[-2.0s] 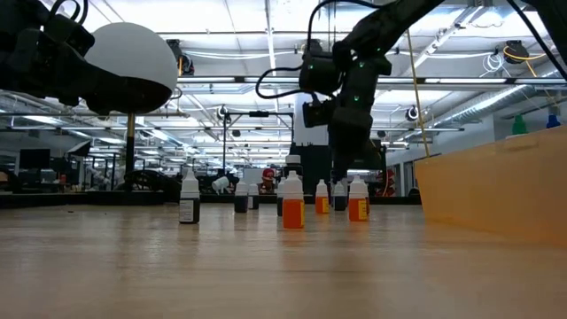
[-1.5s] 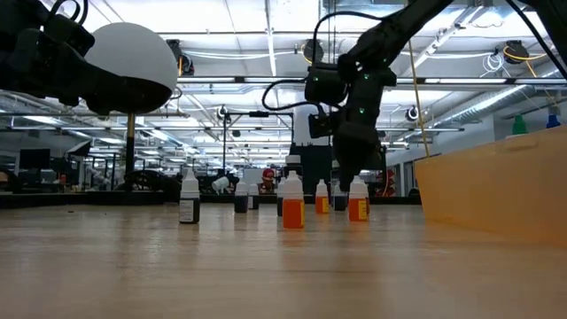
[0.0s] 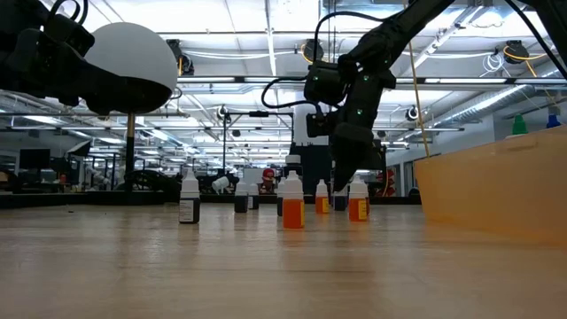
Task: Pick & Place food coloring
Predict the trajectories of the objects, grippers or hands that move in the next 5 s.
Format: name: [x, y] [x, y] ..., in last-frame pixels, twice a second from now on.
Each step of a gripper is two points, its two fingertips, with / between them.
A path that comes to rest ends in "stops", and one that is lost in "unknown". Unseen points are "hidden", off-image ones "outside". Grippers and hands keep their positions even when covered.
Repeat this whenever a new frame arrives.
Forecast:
small dark food coloring bottle: [339, 197] [339, 197] [339, 197] [339, 197] [339, 197] [339, 195] [366, 151] [424, 68] hidden hidden hidden
robot's right gripper: [337, 191]/[337, 191] [340, 195]/[339, 194] [343, 202]/[343, 201] [340, 201]/[340, 200] [339, 200]/[338, 200] [338, 200]/[338, 199] [339, 157]/[337, 158] [466, 51]/[461, 56] outside outside outside

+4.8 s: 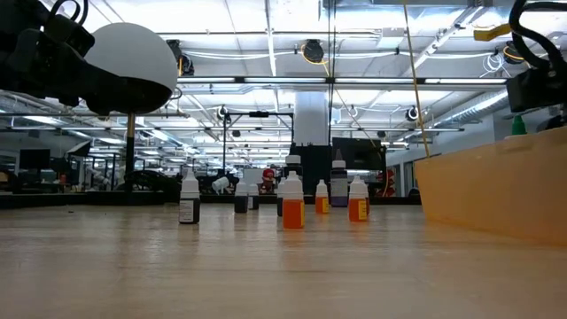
robot's right gripper: outside outside outside outside [557, 92]/[536, 112] [513, 72]/[508, 84] [490, 49]/[491, 54] [499, 95]/[499, 95] [549, 124]/[542, 122] [546, 129]/[540, 131] [563, 149]/[553, 150]

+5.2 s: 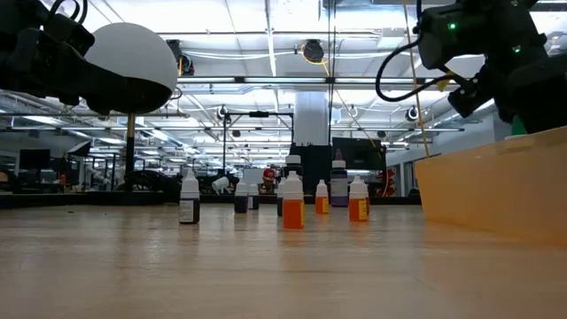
orange plastic bin: [498, 185] [501, 186] [519, 188] [517, 188] [514, 188] stops
large blue-capped bottle: hidden hidden [542, 180] [521, 178] [480, 175] [483, 173] [501, 172] stops
robot's right gripper: [563, 153]/[553, 153] [554, 154]/[544, 156] [552, 155]/[546, 155] [515, 151]/[511, 151] [460, 147]/[457, 147] [463, 159]/[458, 158] [444, 134]/[439, 139] [394, 144]/[389, 150] [368, 187]/[364, 187] [361, 191]/[358, 192] [362, 202]/[359, 202]

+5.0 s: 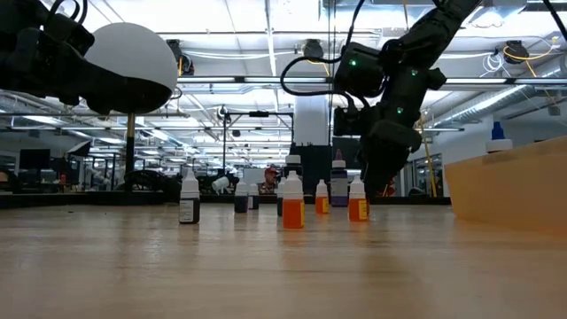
small red food coloring bottle: [362, 198] [362, 196] [392, 141] [530, 97] hidden hidden hidden hidden hidden hidden hidden
large blue-capped bottle: [501, 172] [501, 172] [501, 172] [501, 172] [501, 172] [501, 172] [501, 172] [501, 172] [469, 174] [465, 175] [459, 174]
robot's right gripper: [362, 202]/[359, 202] [358, 198]/[357, 198] [371, 146]/[369, 147] [527, 93]/[521, 96] outside [558, 139]/[556, 140] [542, 161]/[542, 162] [494, 153]/[493, 155] [490, 200]/[489, 200] [483, 191]/[480, 194] [448, 141]/[445, 150]

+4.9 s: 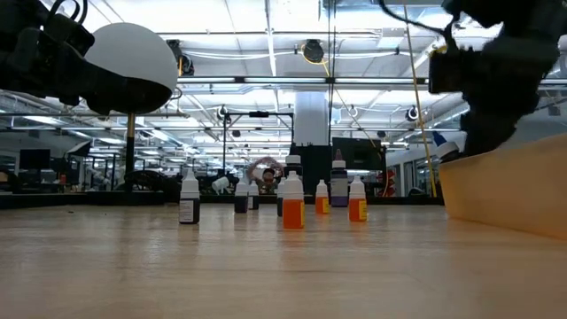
small orange food coloring bottle: [357, 200] [357, 200] [357, 200] [357, 200] [357, 200] [357, 200] [357, 200] [357, 200] [392, 147] hidden hidden
robot's right gripper: [464, 158]/[461, 165] [410, 89]/[405, 100] [367, 65]/[362, 71] [358, 155]/[345, 154] [361, 186]/[349, 185] [365, 203]/[354, 201] [358, 201]/[349, 199] [357, 201]/[350, 199] [370, 164]/[367, 164] [551, 89]/[545, 91] outside

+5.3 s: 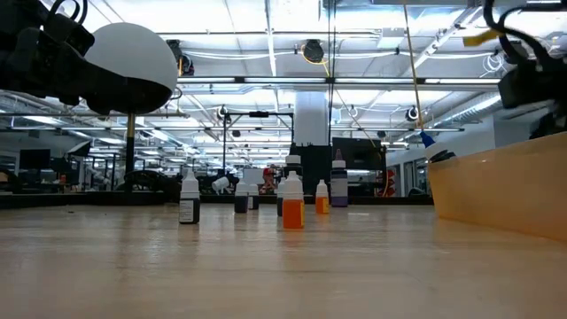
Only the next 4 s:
robot's right gripper: outside outside outside/[565, 174] [407, 35]/[392, 60] [330, 117]/[327, 123] [326, 193]/[322, 192] [323, 194]/[321, 193] stops

